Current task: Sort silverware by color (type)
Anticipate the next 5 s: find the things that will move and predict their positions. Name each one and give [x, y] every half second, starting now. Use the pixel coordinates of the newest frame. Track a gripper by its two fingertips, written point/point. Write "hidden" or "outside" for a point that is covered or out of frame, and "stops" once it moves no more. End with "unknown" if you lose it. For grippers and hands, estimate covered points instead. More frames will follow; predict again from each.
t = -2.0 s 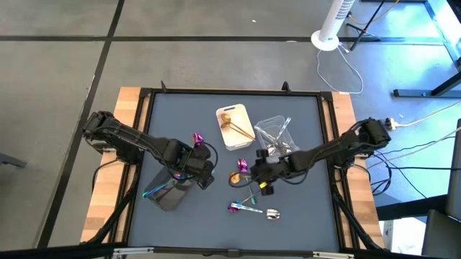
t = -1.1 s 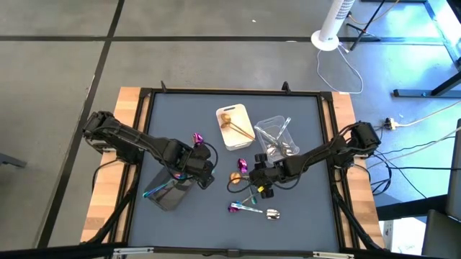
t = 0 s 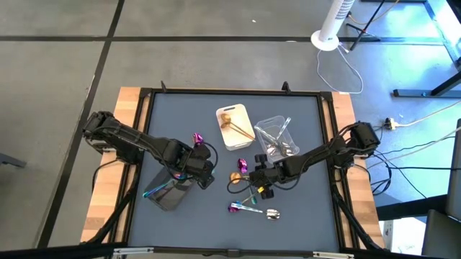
gold spoon: [249, 178] [249, 180] [244, 179] [245, 160] [244, 144] [243, 129] [242, 125] [242, 127] [238, 129] stops
robot's right gripper: [253, 179]/[252, 175] [252, 178]/[252, 178] [248, 175]/[248, 175] [248, 156]/[248, 155] [245, 136]/[245, 136] [242, 124]/[243, 124] [245, 127]/[245, 127] [244, 127]/[244, 127] [240, 127]/[243, 123] stops

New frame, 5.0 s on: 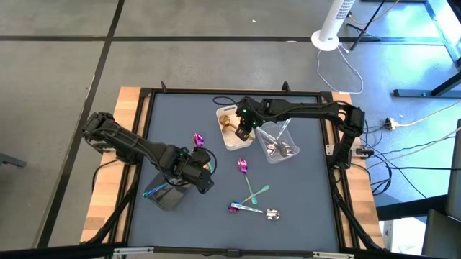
robot's left gripper: [203, 168]/[206, 173] [207, 164]/[211, 168] [208, 152]/[213, 156] [207, 144]/[212, 146] [197, 148]/[202, 149] [202, 149]/[207, 149] [203, 151]/[207, 151] stops
robot's right gripper: [240, 128]/[243, 123] [245, 125]/[248, 120] [262, 121]/[266, 115] [274, 134]/[276, 126] [272, 154]/[274, 147] [269, 166]/[270, 159] stops

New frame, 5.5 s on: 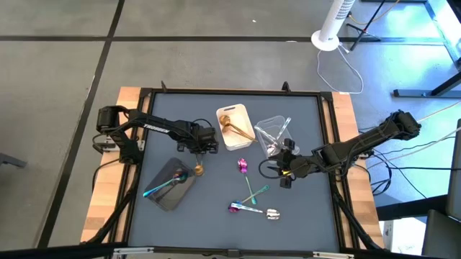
iridescent purple spoon: [202, 153] [209, 154] [216, 154] [220, 157] [219, 165] [188, 177] [171, 185] [166, 189] [169, 187] stops
robot's left gripper: [203, 152]/[204, 152] [207, 150]/[207, 150] [218, 150]/[219, 150] [224, 157]/[224, 157] [222, 166]/[222, 166] [195, 173]/[196, 173] [164, 187]/[164, 187] [165, 186]/[166, 187] [162, 189]/[165, 191] stops

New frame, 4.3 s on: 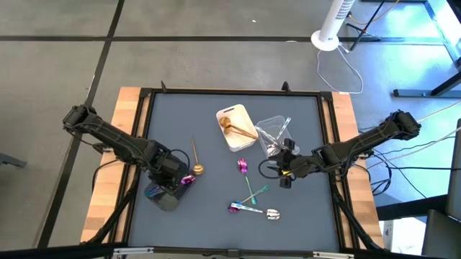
robot's left gripper: [163, 186]/[167, 190] [161, 189]/[165, 193] [171, 188]/[174, 192] [186, 186]/[188, 191] [196, 178]/[198, 183] stops
robot's right gripper: [268, 167]/[269, 159] [268, 167]/[269, 159] [268, 167]/[269, 159] [267, 167]/[269, 159] [268, 170]/[269, 162] [267, 175]/[268, 168] [264, 203]/[262, 195] [265, 216]/[264, 207] [259, 217]/[259, 208] stops

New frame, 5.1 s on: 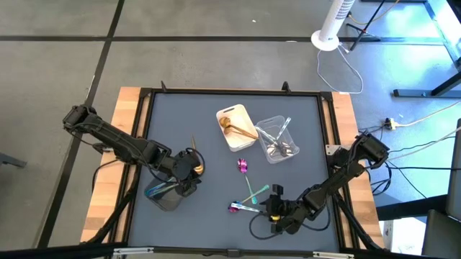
silver spoon: [256, 210] [256, 210] [256, 209] [258, 200] [266, 171] [275, 140] [278, 132] [274, 134] [274, 134] [274, 138] [274, 138]
robot's right gripper: [259, 213]/[260, 205] [259, 214]/[260, 207] [260, 211]/[260, 209] [260, 207]/[260, 207] [268, 176]/[268, 175] [279, 139]/[279, 139] [280, 134]/[280, 134] [277, 137]/[277, 136] [276, 137]/[277, 136] [274, 140]/[280, 134] [273, 141]/[281, 133]

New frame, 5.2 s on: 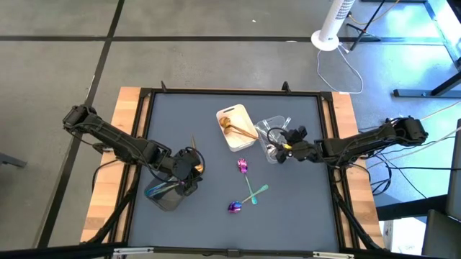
iridescent purple spoon: [248, 199] [248, 199] [248, 199] [248, 199] [248, 199] [248, 199] [248, 199] [248, 199] [248, 199] [242, 198] [233, 189]
robot's right gripper: [272, 141]/[280, 133] [259, 153]/[261, 141] [259, 176]/[258, 163] [252, 200]/[250, 187] [247, 205]/[245, 192] [246, 203]/[244, 191] [248, 201]/[246, 191] [247, 201]/[247, 197] [247, 199]/[247, 199] [242, 199]/[242, 199] [228, 191]/[228, 191]

